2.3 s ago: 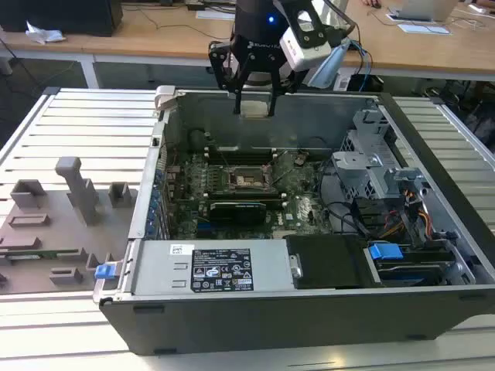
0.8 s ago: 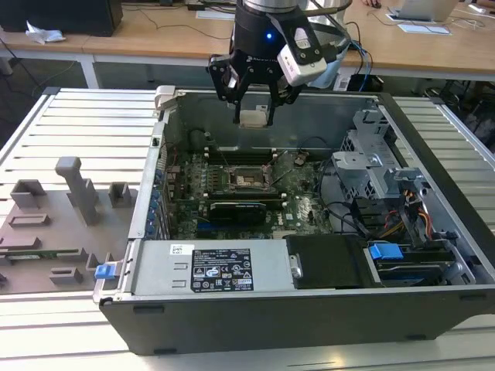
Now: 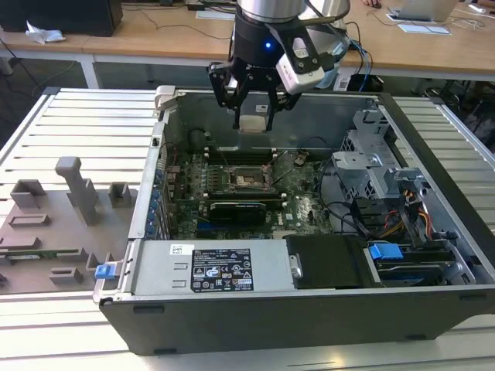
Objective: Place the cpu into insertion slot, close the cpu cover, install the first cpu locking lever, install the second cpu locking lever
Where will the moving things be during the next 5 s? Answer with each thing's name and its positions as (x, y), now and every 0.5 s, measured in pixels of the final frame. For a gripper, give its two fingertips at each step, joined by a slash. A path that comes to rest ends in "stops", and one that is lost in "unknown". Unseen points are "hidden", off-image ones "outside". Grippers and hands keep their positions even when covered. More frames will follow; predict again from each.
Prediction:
silver square CPU: (252, 124) (252, 126) (252, 128) (252, 129) (251, 130) (251, 131) (251, 133) (251, 135) (251, 138) (251, 140) (251, 143)
gripper: (266, 128)/(239, 127) (265, 130)/(239, 129) (265, 131)/(239, 130) (265, 133)/(238, 132) (265, 134)/(238, 133) (265, 136)/(238, 135) (264, 137)/(238, 136) (264, 139)/(238, 139) (264, 142)/(238, 141) (263, 144)/(238, 143) (263, 147)/(238, 146)

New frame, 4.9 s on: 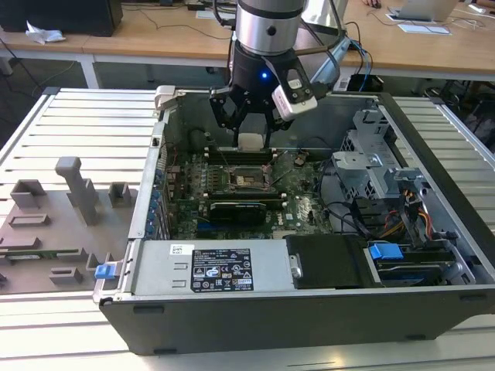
silver square CPU: (251, 142) (250, 144) (250, 147) (250, 149) (250, 150) (250, 151) (249, 153) (249, 155) (249, 157) stops
gripper: (263, 146)/(238, 145) (263, 149)/(237, 148) (263, 150)/(237, 150) (262, 152)/(237, 151) (262, 153)/(237, 152) (262, 155)/(237, 154) (262, 157)/(237, 156) (261, 159)/(237, 158) (261, 160)/(237, 159) (261, 161)/(237, 161) (261, 164)/(237, 163)

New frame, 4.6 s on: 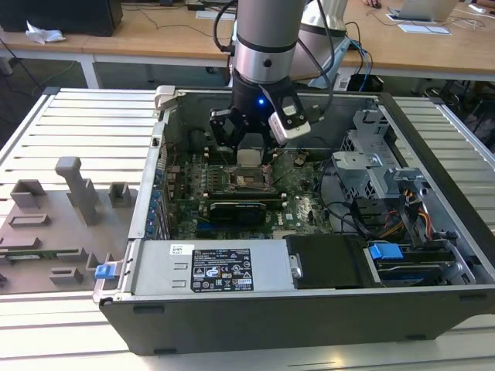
silver square CPU: (249, 158) (249, 160) (248, 162) (248, 163) (248, 164) (248, 165) (248, 166) stops
gripper: (261, 162)/(237, 161) (261, 164)/(237, 164) (261, 166)/(236, 166) (260, 167)/(236, 166) (260, 168)/(236, 167) (260, 169)/(236, 168) (260, 170)/(236, 169) stops

